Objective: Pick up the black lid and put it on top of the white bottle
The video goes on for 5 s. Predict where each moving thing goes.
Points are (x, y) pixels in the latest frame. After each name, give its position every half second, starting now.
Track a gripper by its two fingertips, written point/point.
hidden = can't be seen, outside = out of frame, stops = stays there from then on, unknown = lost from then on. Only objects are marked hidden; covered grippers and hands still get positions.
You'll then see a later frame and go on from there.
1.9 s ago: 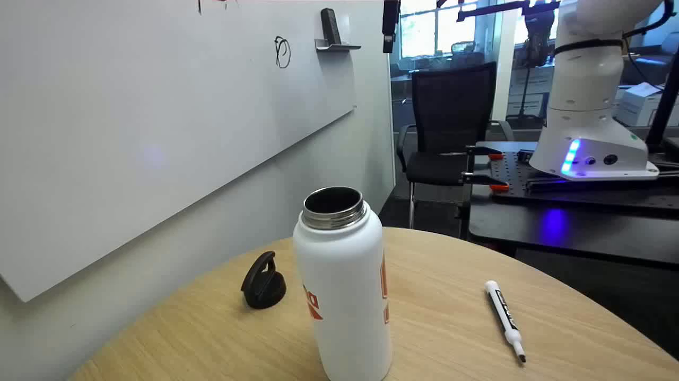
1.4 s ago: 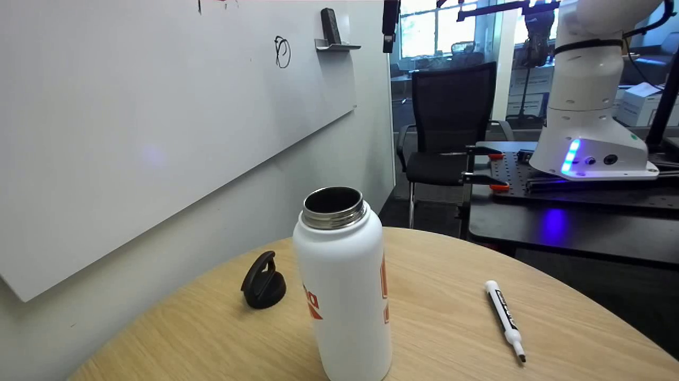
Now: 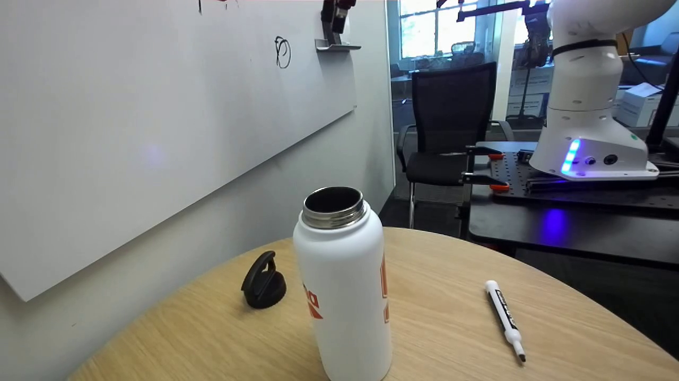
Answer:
black lid with loop handle: (263, 282) (263, 282) (263, 282) (263, 282) (263, 282) (263, 282) (263, 282) (260, 282) (257, 282) (245, 275) (238, 233)
gripper: (324, 21)/(334, 32) (299, 27)/(318, 35) (292, 47)/(318, 59) (246, 123)/(286, 138) (219, 188)/(269, 196) (226, 202)/(275, 209) (247, 242)/(295, 246) (239, 257)/(283, 262) (241, 273)/(266, 277) (244, 278)/(251, 279) (227, 231)/(234, 233)

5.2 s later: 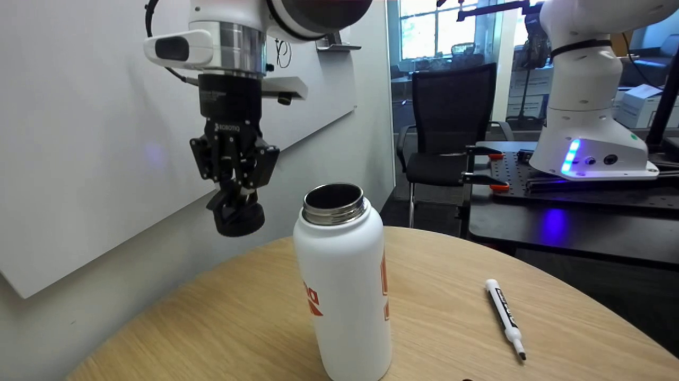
black lid with loop handle: (237, 210) (263, 165) (303, 142) (338, 129) (341, 134) (343, 147) (341, 155) (337, 156) (333, 159) (323, 165) (316, 169)
gripper: (232, 207)/(239, 209) (256, 163)/(264, 164) (302, 133)/(314, 134) (328, 124)/(342, 124) (331, 130)/(346, 130) (333, 144)/(347, 144) (332, 152)/(346, 152) (328, 151)/(342, 151) (325, 153)/(339, 152) (312, 161)/(327, 161) (306, 163)/(322, 163)

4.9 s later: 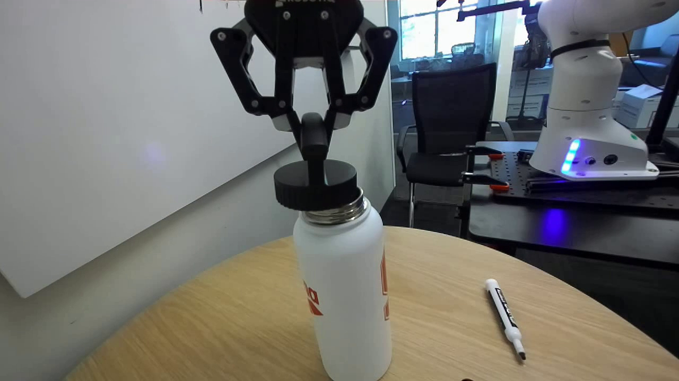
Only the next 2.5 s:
black lid with loop handle: (315, 169) (319, 168) (324, 169) (332, 175) (332, 179) (331, 184)
gripper: (305, 164)/(321, 163) (307, 164)/(323, 163) (313, 166)/(328, 165) (323, 168)/(338, 167) (296, 164)/(363, 159) (281, 109)/(389, 104)

